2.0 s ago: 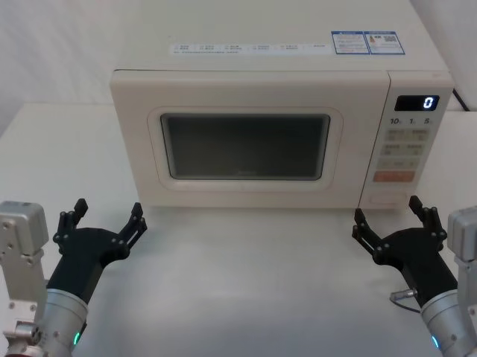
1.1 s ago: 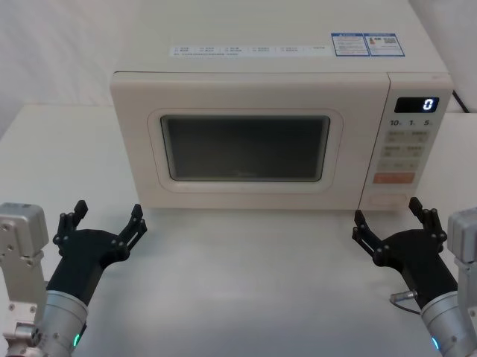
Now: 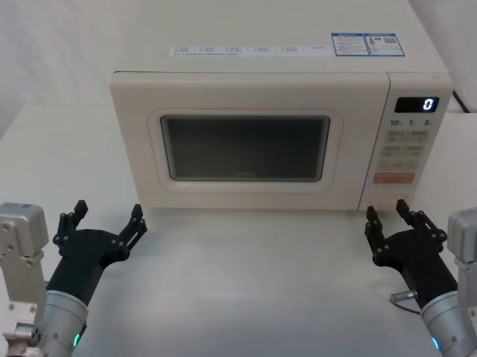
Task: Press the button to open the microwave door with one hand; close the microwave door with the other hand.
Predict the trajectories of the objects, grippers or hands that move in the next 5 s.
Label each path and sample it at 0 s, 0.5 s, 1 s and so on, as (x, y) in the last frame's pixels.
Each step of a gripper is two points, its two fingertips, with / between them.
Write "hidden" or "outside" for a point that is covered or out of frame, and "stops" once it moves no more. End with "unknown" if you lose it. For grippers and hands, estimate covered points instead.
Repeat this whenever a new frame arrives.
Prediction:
right gripper: (370, 208)/(401, 201) (372, 211)/(394, 206) (374, 214)/(387, 212) (376, 215)/(383, 213) (379, 210)/(385, 209) (381, 206)/(387, 205) (383, 202)/(389, 202) (384, 199)/(391, 198) (386, 196)/(392, 195) (382, 193)/(388, 192) (378, 190)/(385, 189)

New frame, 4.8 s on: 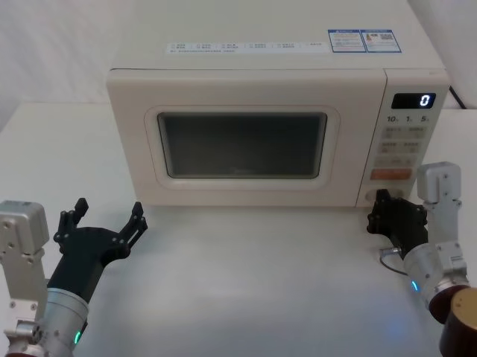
cream microwave door with window: (245, 139) (245, 139) (233, 178) (223, 204) (215, 210) stops
right gripper: (379, 190)/(386, 190) (377, 190)/(385, 189) (379, 192)/(386, 191) (388, 198)/(394, 197) (407, 211)/(413, 209) (435, 214)/(442, 213) (449, 213)/(457, 212) (442, 212)/(462, 210) (429, 213)/(471, 208) (425, 215)/(476, 208) (424, 215)/(476, 208)

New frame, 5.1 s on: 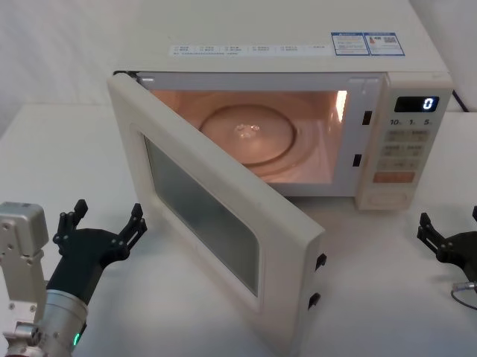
cream microwave door with window: (212, 212) (212, 212) (212, 212) (212, 212) (212, 212) (212, 212) (212, 212) (212, 212) (223, 203) (234, 193) (244, 179)
left gripper: (82, 202)/(138, 205) (82, 202)/(138, 205) (81, 202)/(137, 205) (87, 195)/(142, 202) (102, 177)/(157, 190) (121, 170)/(164, 181) (134, 172)/(152, 177) (153, 173)/(160, 176) (179, 161)/(186, 164) (206, 149)/(213, 152) (233, 142)/(239, 145)

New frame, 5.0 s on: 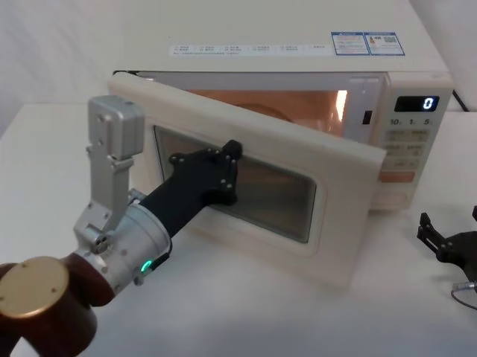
cream microwave door with window: (244, 179) (247, 168) (249, 157) (250, 151) (249, 146) (248, 144) stops
left gripper: (233, 142)/(239, 145) (237, 126)/(244, 129) (238, 111)/(245, 113) (237, 103)/(244, 105) (236, 102)/(243, 104) (236, 100)/(242, 102) (236, 100)/(242, 102) (228, 98)/(235, 100) (195, 113)/(203, 115) (156, 136)/(172, 139) (124, 166)/(162, 171)

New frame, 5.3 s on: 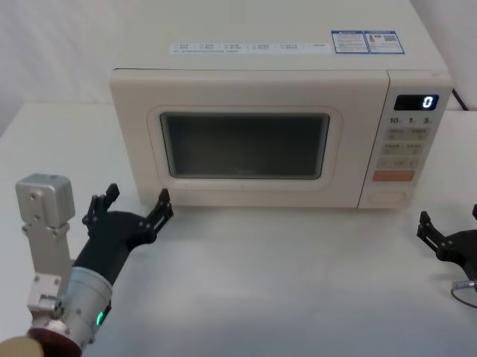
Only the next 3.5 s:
left gripper: (114, 185)/(165, 190) (126, 203)/(177, 208) (131, 209)/(182, 214) stops

